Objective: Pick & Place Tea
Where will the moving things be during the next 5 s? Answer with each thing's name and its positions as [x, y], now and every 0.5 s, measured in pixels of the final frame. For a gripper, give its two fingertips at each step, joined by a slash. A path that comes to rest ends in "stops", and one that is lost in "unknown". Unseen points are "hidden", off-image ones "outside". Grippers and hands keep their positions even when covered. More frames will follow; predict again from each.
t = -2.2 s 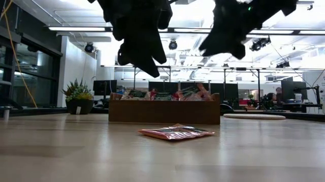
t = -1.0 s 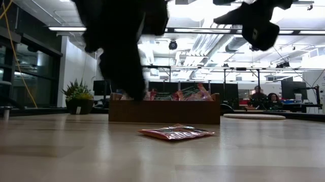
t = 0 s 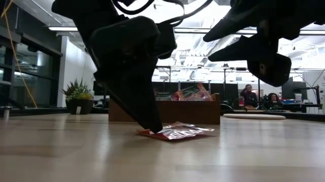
orange tea packet: [176, 131] [176, 131] [176, 131] [175, 131] [174, 131] [175, 130] [174, 129] [184, 123] [209, 91] [211, 0] [214, 0]
robot's left gripper: [149, 139]/[155, 141] [147, 144]/[154, 148] [146, 145]/[153, 149] [146, 146]/[153, 149] [147, 146]/[154, 149] [148, 145]/[155, 148] [148, 145]/[154, 148] [129, 121]/[131, 122] [120, 65]/[120, 59] [109, 26]/[108, 12] [101, 14]/outside
robot's right gripper: [204, 42]/[208, 59] [215, 81]/[224, 98] [206, 118]/[220, 133] [195, 125]/[210, 137] [192, 126]/[205, 137] [185, 123]/[196, 133] [191, 128]/[192, 128] [193, 126]/[193, 126] [218, 80]/[218, 80] outside outside

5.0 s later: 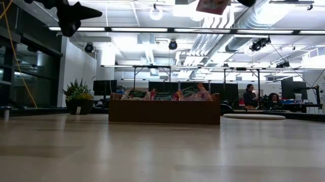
orange tea packet: [214, 0] [202, 1] [197, 56] [199, 71] [201, 86] [203, 98] stops
wooden tea box: [165, 109] [165, 109] [165, 109] [167, 109] [170, 110] [172, 110] [170, 110] stops
robot's left gripper: [101, 14]/outside [97, 13]/outside [96, 11]/outside [96, 11]/outside [96, 12]/outside [96, 13]/outside [97, 13]/outside [97, 13]/outside [96, 12]/outside [96, 9]/outside [79, 3]/outside
robot's right gripper: outside outside [200, 44]/[200, 44] [198, 68]/[198, 68] [205, 84]/[205, 84] [204, 89]/[204, 89] [207, 95]/[207, 95] [205, 91]/[205, 91] [199, 78]/[198, 84] [176, 37]/[176, 45] outside

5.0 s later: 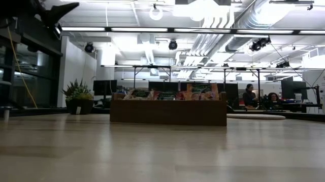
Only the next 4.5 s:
robot's left gripper: [79, 3]/outside [74, 3]/outside [74, 20]/[68, 3] [74, 25]/[69, 9] [75, 26]/[71, 11] [79, 43]/[77, 35] [80, 46]/[80, 46] [84, 47]/[84, 47] stops
robot's right gripper: outside outside outside [260, 0]/[260, 0] [258, 6]/[258, 6] [256, 11]/[256, 11] [253, 20]/[253, 20] [250, 35]/[250, 35] [253, 48]/[253, 48] [253, 47]/[253, 47]

